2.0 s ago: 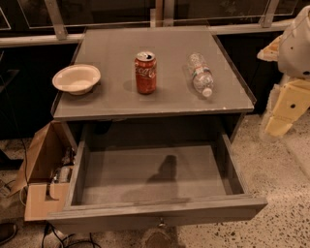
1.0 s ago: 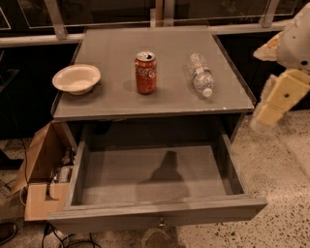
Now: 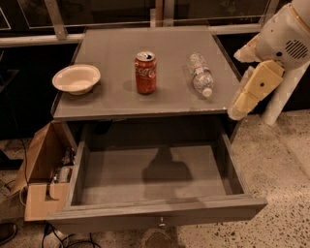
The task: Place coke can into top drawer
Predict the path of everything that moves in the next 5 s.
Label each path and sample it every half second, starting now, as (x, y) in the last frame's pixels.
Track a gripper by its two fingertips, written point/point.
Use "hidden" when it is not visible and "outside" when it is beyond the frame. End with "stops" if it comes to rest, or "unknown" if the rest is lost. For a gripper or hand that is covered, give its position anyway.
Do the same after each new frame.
robot gripper with yellow fingers: (232, 116)/(235, 55) (211, 107)/(217, 49) (198, 104)/(207, 47) (189, 103)/(202, 47) (164, 93)/(184, 45) (163, 95)/(183, 48) (152, 97)/(175, 55) (145, 94)/(169, 56) (139, 92)/(165, 55) (129, 82)/(155, 46) (125, 77)/(149, 41)

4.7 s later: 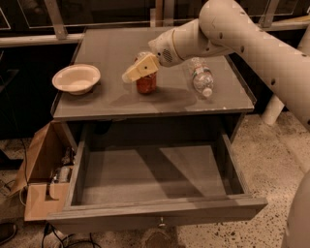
red coke can: (146, 73) (146, 73) (146, 73) (146, 73) (146, 73) (146, 72) (155, 65) (162, 57) (168, 58) (177, 66) (183, 86)
robot gripper with yellow fingers: (124, 78)/(149, 43) (126, 76)/(149, 39) (125, 76)/(148, 38) (126, 69)/(140, 45) (127, 65)/(137, 49) (128, 63)/(136, 50) (135, 53)/(144, 40) (141, 43)/(150, 30) (146, 43)/(156, 29) (155, 49)/(165, 34) (160, 69)/(171, 54)

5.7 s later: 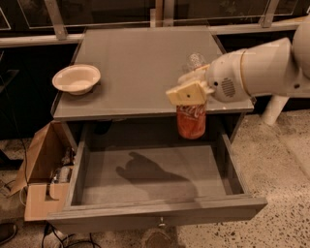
red coke can: (191, 113) (190, 128) (185, 138) (176, 146) (173, 147) (170, 152) (172, 158) (169, 161) (167, 167) (167, 167) (167, 164)
robot gripper with yellow fingers: (168, 94)/(179, 80) (167, 110)/(178, 97) (163, 120)/(174, 108) (157, 126)/(169, 116) (155, 127)/(168, 118) (154, 132)/(168, 124) (157, 139)/(171, 131) (155, 141)/(169, 134) (153, 147)/(168, 141) (154, 148)/(168, 143) (154, 144)/(169, 139)

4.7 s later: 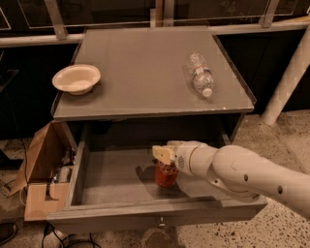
red coke can: (168, 168) (166, 162) (166, 160) (163, 164) (162, 163) (163, 157) (165, 157) (164, 159) (163, 162) (167, 161) (171, 152)
robot gripper with yellow fingers: (154, 148)/(169, 143) (154, 142)/(170, 137) (154, 140)/(170, 136) (151, 143)/(167, 140) (151, 143)/(167, 140) (153, 136)/(170, 134) (156, 136)/(172, 135) (156, 138)/(173, 138) (156, 140)/(173, 140) (159, 140)/(176, 139) (163, 130)/(180, 129)

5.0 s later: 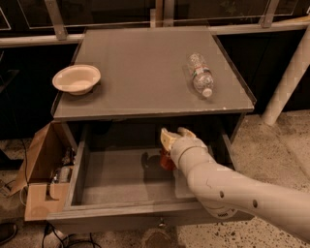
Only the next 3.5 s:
red coke can: (171, 152) (171, 152) (172, 152) (173, 155) (173, 161) (172, 164) stops
robot gripper with yellow fingers: (163, 130)/(180, 129) (163, 129)/(180, 129) (163, 130)/(180, 129) (164, 132)/(181, 132) (164, 138)/(181, 138) (163, 141)/(180, 141) stops

